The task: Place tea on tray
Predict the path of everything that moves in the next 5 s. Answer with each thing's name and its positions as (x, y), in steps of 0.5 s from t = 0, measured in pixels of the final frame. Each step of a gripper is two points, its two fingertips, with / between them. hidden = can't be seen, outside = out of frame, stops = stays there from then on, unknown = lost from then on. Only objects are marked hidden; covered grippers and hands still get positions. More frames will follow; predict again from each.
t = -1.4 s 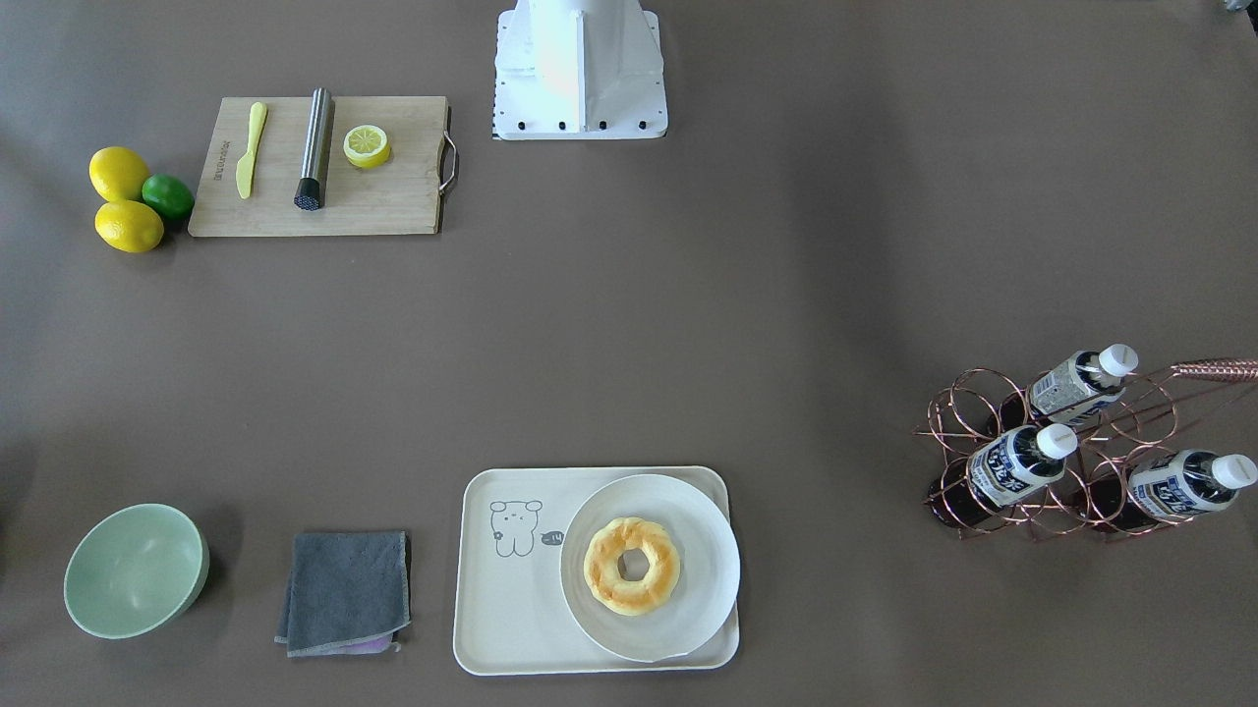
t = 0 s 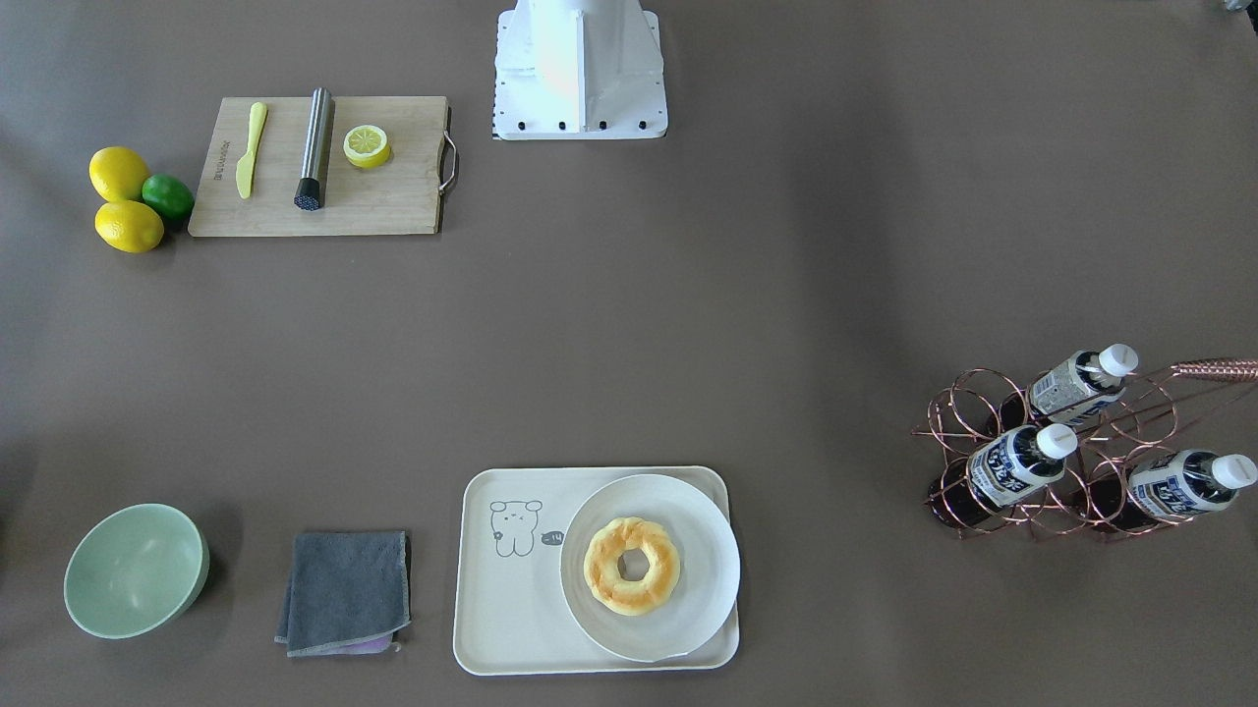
robot's left gripper: outside outside outside outside outside outside/(1237, 196) (1232, 279)/(1155, 261) (1137, 318)/(1062, 304) (1124, 347)/(1048, 335) (1155, 360)/(1076, 349) (1167, 375)/(1088, 363)

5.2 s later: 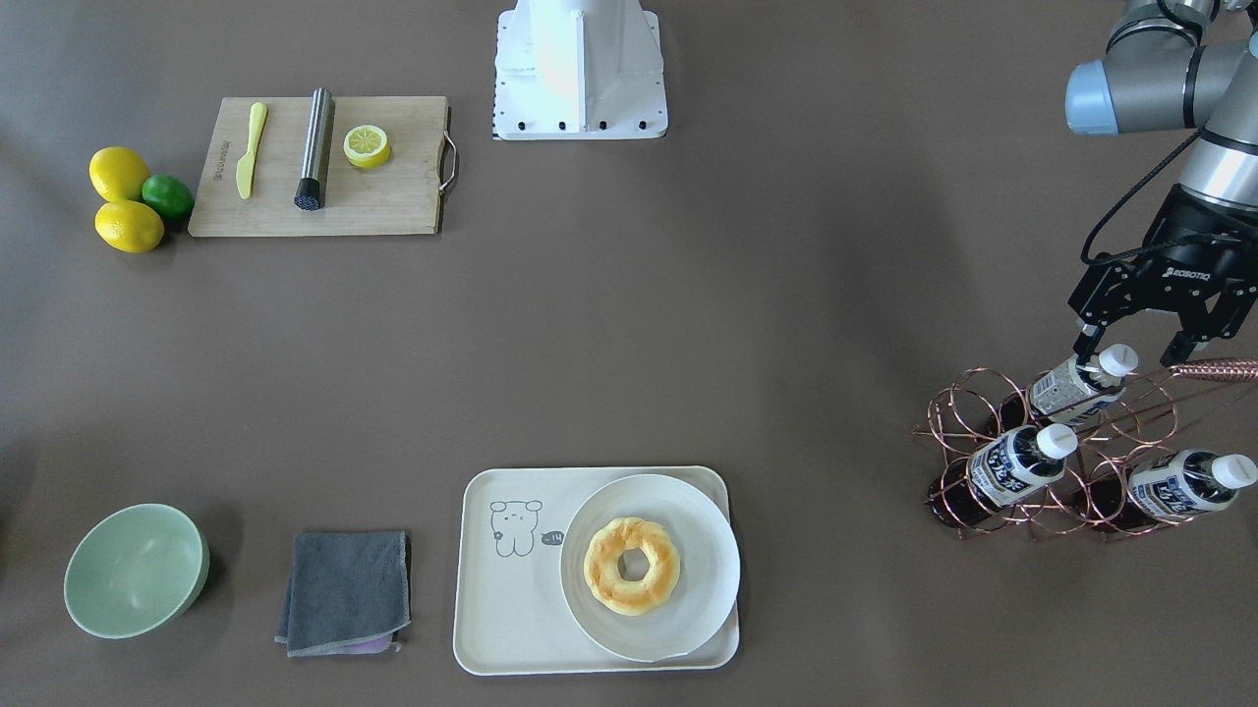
tea bottle with white cap: (1065, 389) (1076, 385) (1086, 382) (1104, 369) (1110, 332) (985, 278) (859, 225) (761, 202) (695, 215) (629, 227) (593, 232)
robot's left gripper: (1164, 378)/(1089, 367) (1137, 382)/(1106, 378) (1137, 377)/(1108, 374) (1210, 361)/(1179, 357) outside/(1232, 294) (1193, 206)/(1159, 203) (956, 169)/(923, 166) (782, 166)/(749, 166) (662, 190)/(631, 192) (612, 205)/(582, 206) (606, 206)/(576, 208)

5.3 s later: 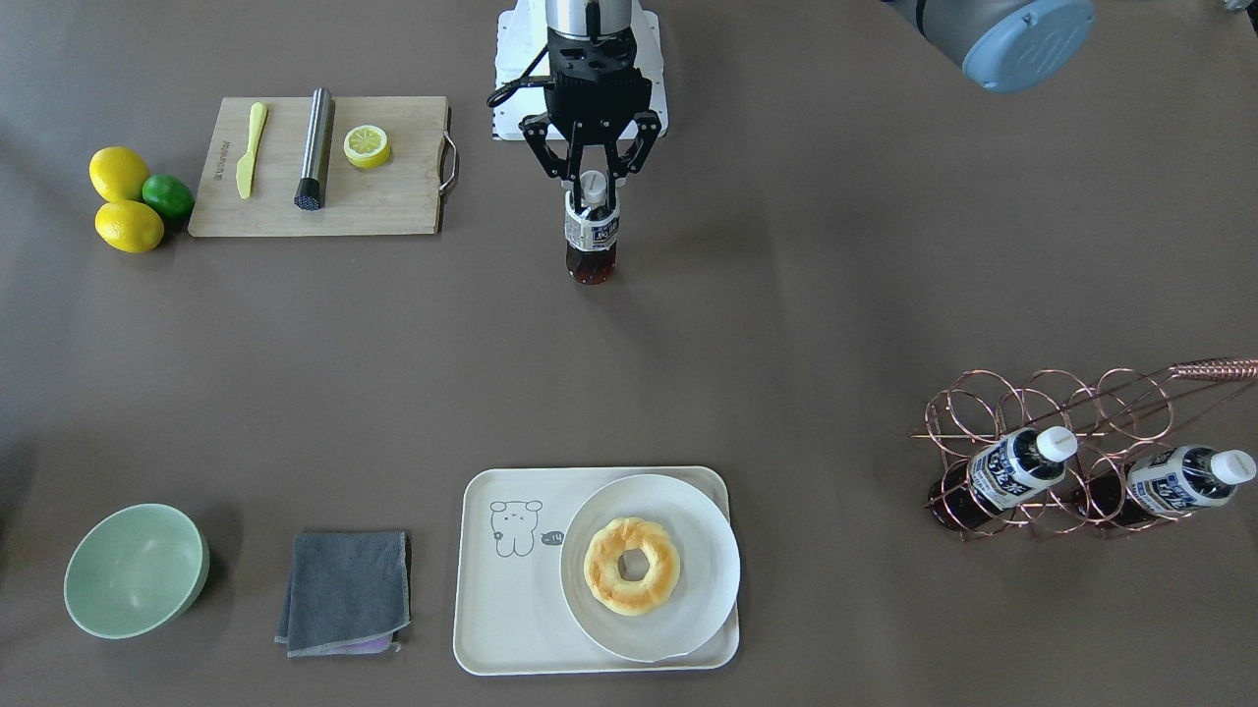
robot's left gripper: (607, 206)/(578, 208) (604, 206)/(575, 208) (606, 207)/(577, 209) (624, 199)/(562, 202) (682, 191)/(600, 191) (799, 217)/(714, 211) (915, 260)/(833, 246) (1034, 273)/(955, 254) (1114, 265)/(1034, 246) (1120, 266)/(1040, 248) (1126, 265)/(1046, 247)
robot's right gripper: outside outside outside outside outside (123, 185)/(40, 209) (365, 183)/(284, 199) (524, 155)/(446, 167) (604, 153)/(527, 159) (624, 166)/(560, 169) (621, 172)/(566, 174)

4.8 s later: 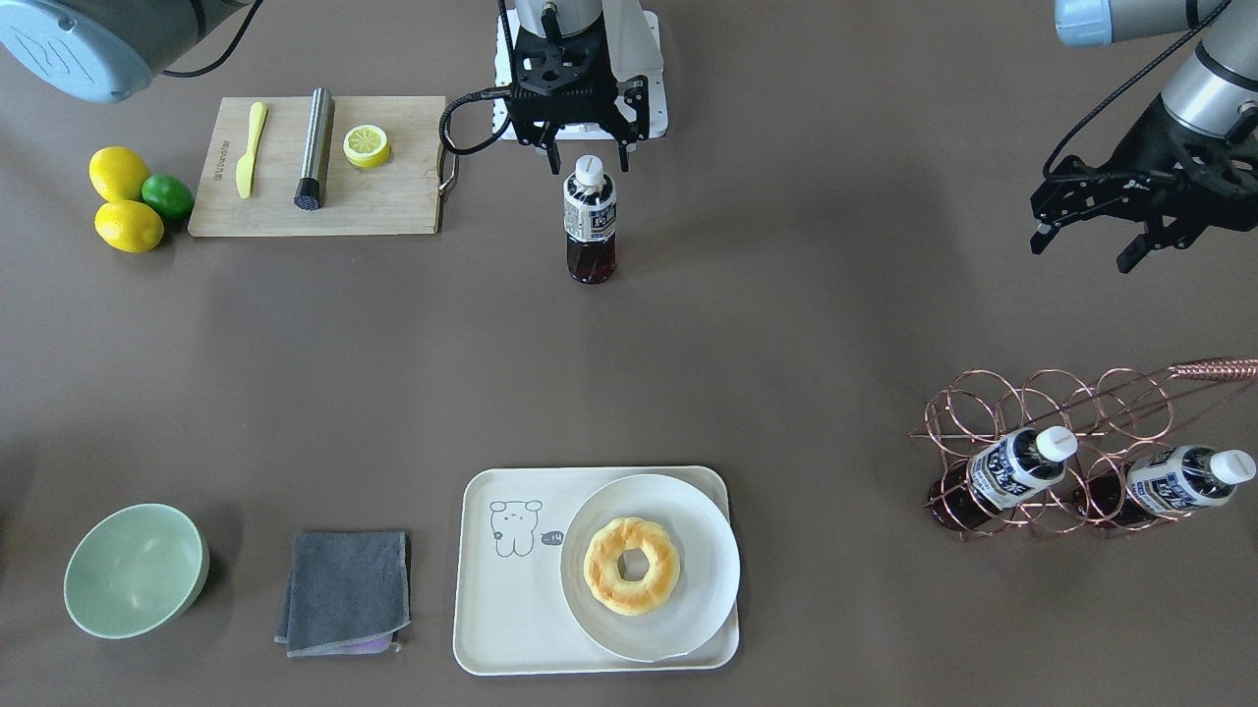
tea bottle with white cap: (590, 224) (592, 224) (585, 249) (562, 316) (539, 383) (524, 443) (513, 500) (502, 557) stops
robot's left gripper: (1124, 266)/(1044, 249) (1127, 264)/(1047, 246) (1130, 256)/(1051, 236) (1226, 216)/(1145, 201) outside/(1202, 161) outside/(1215, 154) stops
robot's right gripper: (623, 170)/(562, 172) (611, 177)/(576, 178) (608, 180)/(579, 181) (554, 249)/(520, 250) (532, 418)/(496, 418) (491, 534)/(453, 534) (492, 547)/(455, 548) (499, 542)/(462, 542) (503, 538)/(466, 539) (507, 536)/(467, 537) (527, 518)/(446, 521)

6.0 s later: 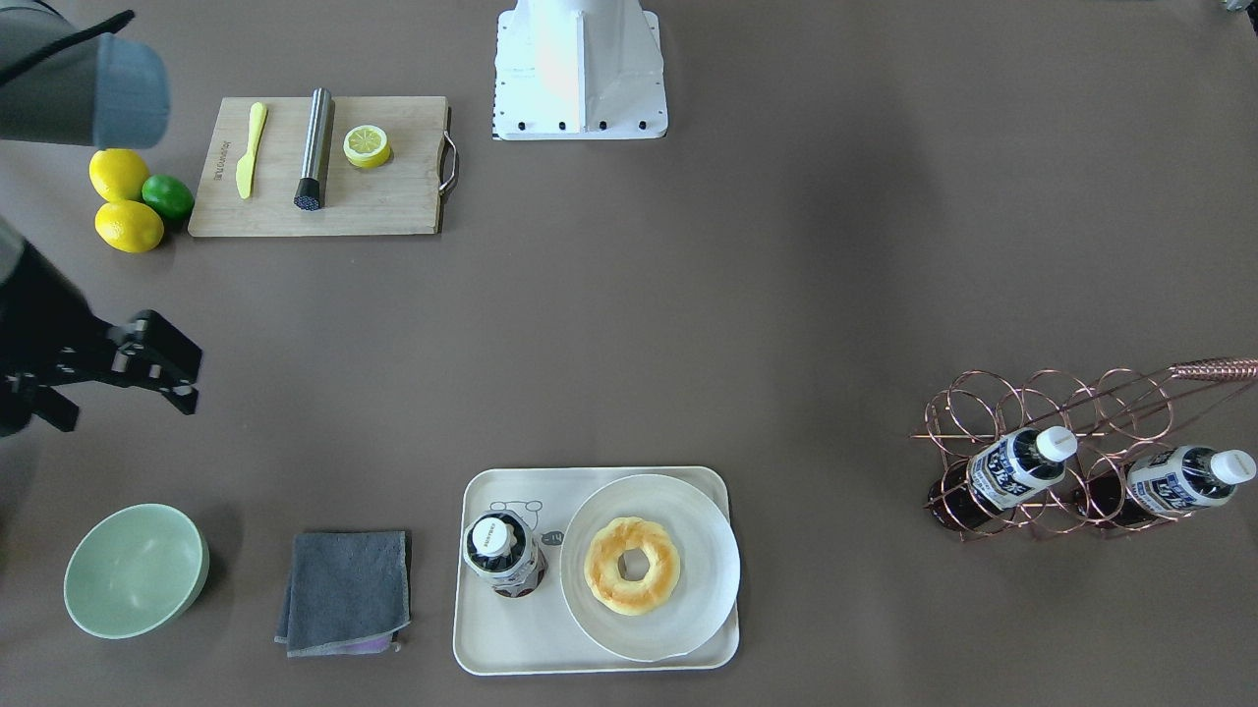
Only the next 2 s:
robot's right gripper: (72, 386)/outside outside outside outside outside

